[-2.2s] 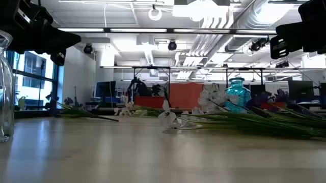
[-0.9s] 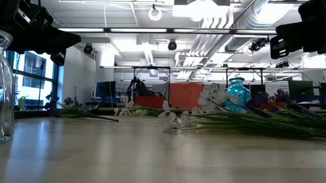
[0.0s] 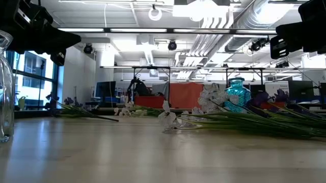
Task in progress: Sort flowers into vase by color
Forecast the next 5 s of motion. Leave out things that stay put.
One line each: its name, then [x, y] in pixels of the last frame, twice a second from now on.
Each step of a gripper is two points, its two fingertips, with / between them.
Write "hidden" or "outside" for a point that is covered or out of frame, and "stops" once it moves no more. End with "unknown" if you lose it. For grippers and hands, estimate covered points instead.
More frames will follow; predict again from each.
purple flower bunch: [290, 109] [290, 109] [290, 109] [290, 109] [290, 109] [290, 109] [290, 109] [290, 109] [294, 109] [265, 53] [241, 27]
robot's right gripper: [277, 31]/[277, 31] [277, 31]/[277, 31] outside outside outside outside outside [321, 132]/outside outside [282, 72]/[282, 72] [233, 29]/[233, 29]

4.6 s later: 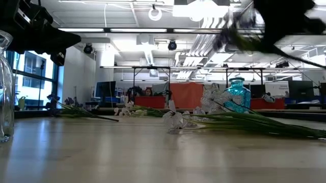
purple flower bunch: [257, 40] [237, 24] [227, 22] [231, 41] [231, 48] [231, 56] [232, 64] stops
robot's left gripper: [81, 40]/[81, 40] [81, 40]/[81, 40] [81, 40]/[81, 40] [81, 40]/[81, 40] [81, 40]/[81, 40] [81, 40]/[81, 40] [82, 39]/[82, 39] outside [87, 56]/[88, 54] [97, 93]/[92, 93] [94, 109]/[89, 110]
robot's right gripper: [259, 49]/[260, 49] [233, 31]/[234, 31] [231, 31]/[231, 31] [228, 47]/[228, 47] [228, 48]/[232, 51] [243, 39]/[249, 44] [261, 29]/[262, 41] [247, 29]/[247, 29] [235, 34]/[235, 34] [245, 46]/[245, 46] [238, 45]/[238, 45]

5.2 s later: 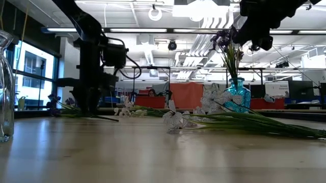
purple flower bunch: [77, 110] [78, 110] [81, 82] [115, 18] [124, 3] [126, 1] [137, 1] [161, 1] [188, 3] [217, 6] [235, 7]
robot's left gripper: [92, 113]/[87, 114] [93, 120]/[89, 120] [115, 65]/[115, 65] [144, 8]/[144, 7] outside outside outside [152, 6]/[152, 2] [134, 17]/[135, 12] [143, 24]/[143, 19] [148, 13]/[148, 8]
robot's right gripper: [233, 42]/[233, 42] [228, 39]/[228, 39] outside outside outside [158, 1]/outside [156, 1]/[156, 0] outside [197, 0]/[197, 0] [225, 5]/[225, 5] [227, 27]/[227, 27]

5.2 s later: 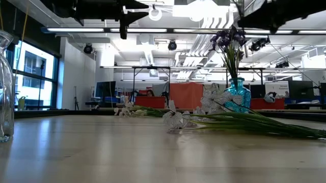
purple flower bunch: [239, 6] [247, 13] [237, 19] [228, 30] [226, 36] [221, 50] [219, 52] [219, 51] stops
robot's left gripper: [149, 12]/[148, 7] [149, 14]/[149, 9] [149, 15]/[149, 10] [151, 10]/[151, 6] [151, 11]/[151, 7] [151, 15]/[151, 11] [151, 15]/[151, 11] [141, 10]/[142, 6] [138, 24]/[138, 21] [135, 42]/[136, 38] [133, 49]/[134, 45]
robot's right gripper: [238, 24]/[238, 24] [243, 33]/[243, 33] [230, 38]/[230, 38] [227, 52]/[227, 52] [226, 57]/[226, 57] [229, 62]/[229, 63] [230, 50]/[233, 53] [240, 20]/[240, 28] [244, 5]/[239, 20] [235, 32]/[235, 35] [217, 45]/[219, 43]

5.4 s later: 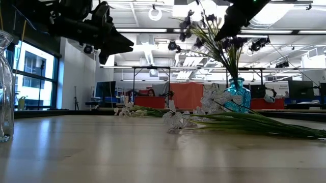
purple flower bunch: [218, 49] [221, 50] [225, 52] [228, 52] stops
white flower bunch: [242, 118] [242, 118] [242, 118] [242, 118] [242, 118] [242, 118] [242, 118] [242, 118] [242, 118] [245, 118] [251, 118]
robot's left gripper: [133, 49]/[134, 45] [133, 49]/[134, 45] [133, 50]/[134, 46] [133, 50]/[134, 46] [133, 50]/[134, 46] [133, 50]/[134, 46] [134, 48]/[134, 44] [127, 44]/[127, 39] [109, 30]/[107, 24] [91, 19]/[87, 12] [93, 19]/[90, 12]
robot's right gripper: [215, 41]/[215, 41] [225, 36]/[225, 36] [232, 45]/[232, 45] [230, 48]/[231, 48] [232, 39]/[237, 42] [256, 17]/[257, 31] [268, 0]/[271, 19] [293, 41]/[285, 57] outside [321, 136]/[323, 133] [321, 104]/[319, 105]

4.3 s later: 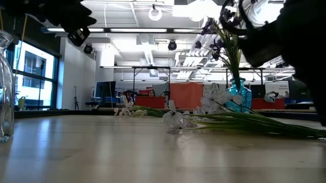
white flower bunch: [242, 118] [251, 118] [251, 118] [238, 112] [186, 84] hidden hidden [3, 13] [29, 23] [39, 32] [49, 38]
clear glass vase: [2, 87] [2, 87] [2, 87] [2, 87] [2, 87] [2, 87] [2, 87] [1, 87] [35, 92] stops
robot's left gripper: [96, 23]/[92, 17] [91, 18]/[88, 11] [95, 21]/[92, 14] [98, 27]/[97, 21] [96, 12]/[93, 5] outside outside outside outside outside outside
robot's right gripper: outside [324, 126]/[324, 125] outside outside [208, 74]/[209, 74] outside outside outside outside outside outside/[104, 17]

